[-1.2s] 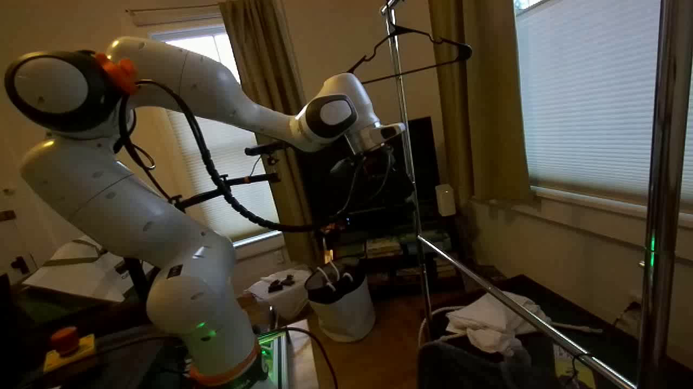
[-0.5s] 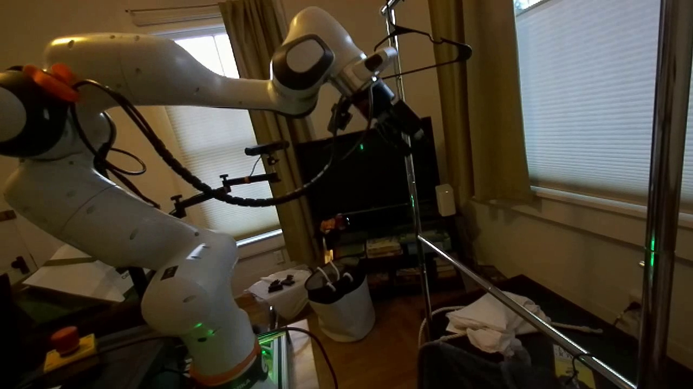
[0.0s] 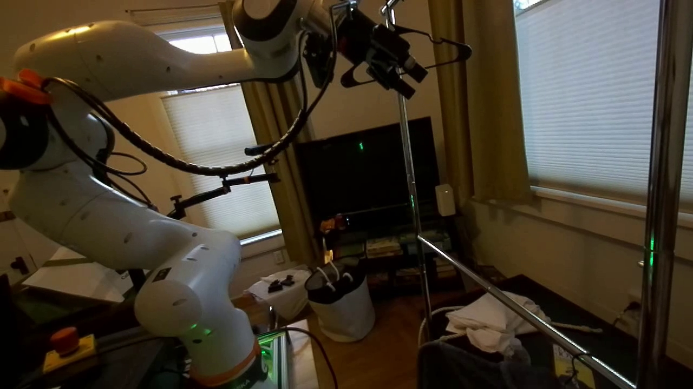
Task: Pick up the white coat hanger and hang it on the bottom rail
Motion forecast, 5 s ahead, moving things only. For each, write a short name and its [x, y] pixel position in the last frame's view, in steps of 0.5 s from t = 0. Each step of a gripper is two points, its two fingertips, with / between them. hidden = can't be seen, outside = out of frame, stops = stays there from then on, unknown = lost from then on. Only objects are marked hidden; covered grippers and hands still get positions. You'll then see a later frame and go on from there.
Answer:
gripper: [426, 77]/[414, 95] [429, 76]/[416, 93] outside outside outside outside outside outside outside outside [411, 15]/[407, 19]

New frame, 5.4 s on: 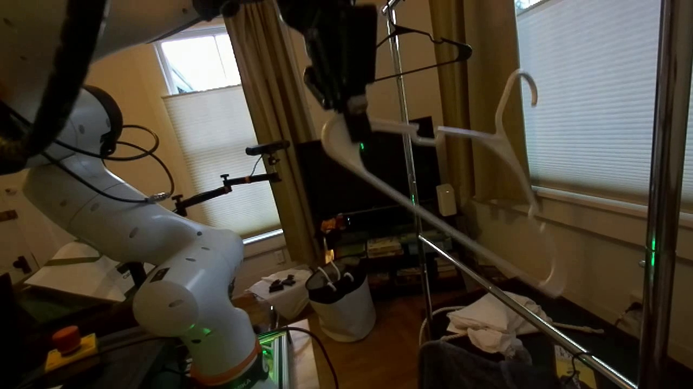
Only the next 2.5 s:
white coat hanger: [457, 182] [422, 282] [399, 370] [453, 374] [506, 378] [535, 380]
gripper: [363, 143]/[359, 145] [280, 301]/[280, 297] [302, 320]/[302, 316] [392, 328]/[389, 325] [419, 342]/[416, 339] [486, 367]/[482, 364]

